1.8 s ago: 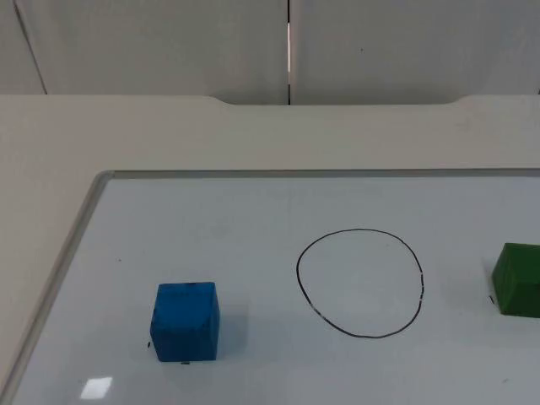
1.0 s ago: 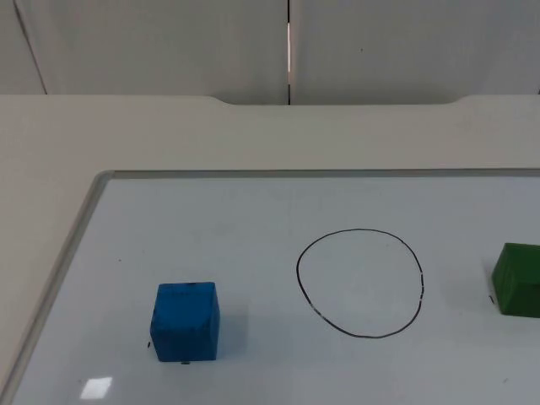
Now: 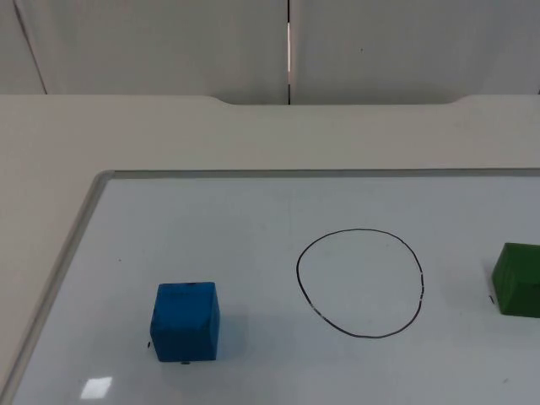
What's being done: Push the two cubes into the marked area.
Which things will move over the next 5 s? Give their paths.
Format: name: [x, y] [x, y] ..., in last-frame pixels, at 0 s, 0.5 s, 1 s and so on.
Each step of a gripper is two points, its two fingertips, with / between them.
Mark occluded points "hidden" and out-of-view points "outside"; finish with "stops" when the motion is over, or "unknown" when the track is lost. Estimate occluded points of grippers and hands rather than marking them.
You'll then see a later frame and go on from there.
blue cube: [185, 322] [185, 322] [185, 322] [185, 322] [185, 322] [185, 322] [185, 322] [185, 322] [187, 323] [193, 324] [207, 326]
robot's left gripper: outside outside outside outside [63, 342]/[63, 342] [106, 356]/[106, 356] [122, 352]/[122, 352] [123, 349]/[123, 349] [140, 345]/[140, 345] [163, 337]/[163, 337] [170, 341]/[170, 341]

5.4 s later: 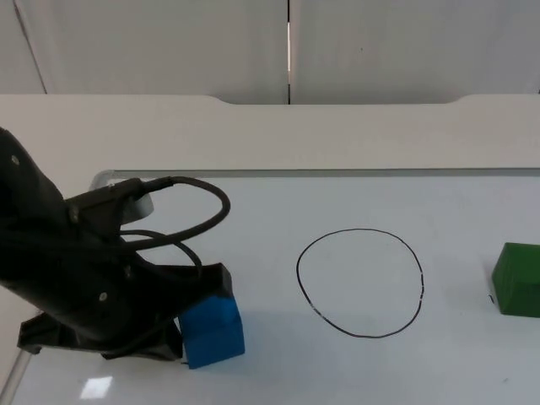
blue cube: [210, 326] [227, 317] [234, 318] [237, 318] [243, 317] [253, 316] [269, 315] [280, 315] [285, 315] [297, 306] [310, 293]
robot's left gripper: [175, 350]/[175, 350] [191, 320]/[191, 320] [197, 325]/[197, 325] [203, 344]/[203, 344] [209, 335]/[209, 335] [218, 330]/[218, 330] [241, 338]/[241, 338] [246, 339]/[246, 339] [253, 348]/[253, 348] [281, 312]/[281, 312] [278, 330]/[278, 330]

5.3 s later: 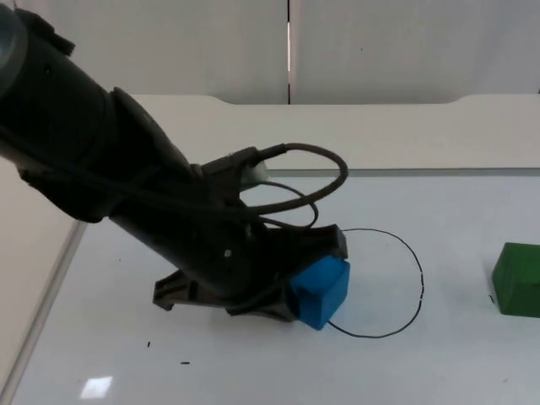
blue cube: [318, 286] [322, 282] [325, 277] [330, 274] [336, 273] [345, 271] stops
robot's left gripper: [294, 315]/[294, 315] [291, 324]/[291, 324] [289, 303]/[289, 303] [293, 302]/[293, 302] [307, 291]/[307, 291] [312, 294]/[312, 294] [315, 285]/[315, 285] [275, 214]/[275, 214] [139, 116]/[139, 116] [35, 33]/[35, 33] outside

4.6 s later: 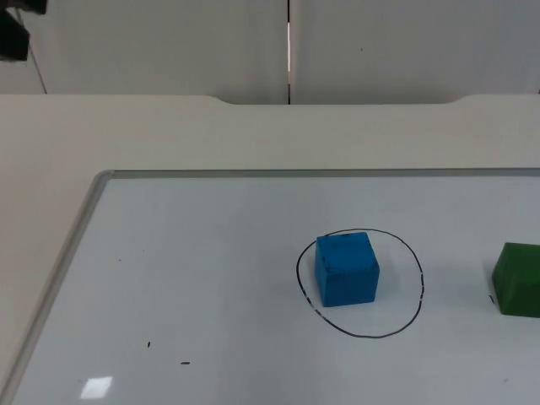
robot's left gripper: [8, 43]/[8, 43] outside outside outside outside outside outside outside outside outside outside

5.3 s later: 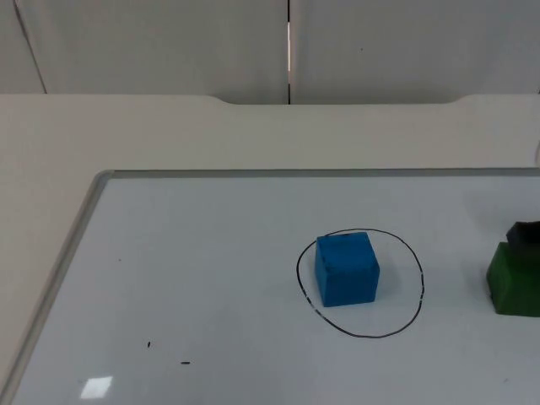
green cube: [521, 279] [508, 279] [496, 278] [476, 277] [471, 277] [455, 275] [434, 273] [414, 272] [410, 272] [402, 272] [398, 271]
robot's right gripper: outside outside outside [532, 275]/[532, 275] [531, 275]/[531, 275] [514, 281]/[515, 281] [476, 281]/[476, 282] [475, 288]/[475, 288] [469, 292]/[470, 292] [459, 283]/[460, 283] [455, 279]/[455, 279]

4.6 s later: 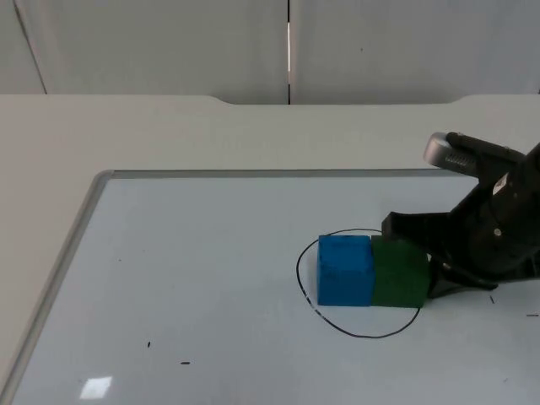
robot's right gripper: [457, 283]/[458, 283] [454, 277]/[454, 277] [497, 235]/[497, 235] outside outside outside outside outside outside outside outside

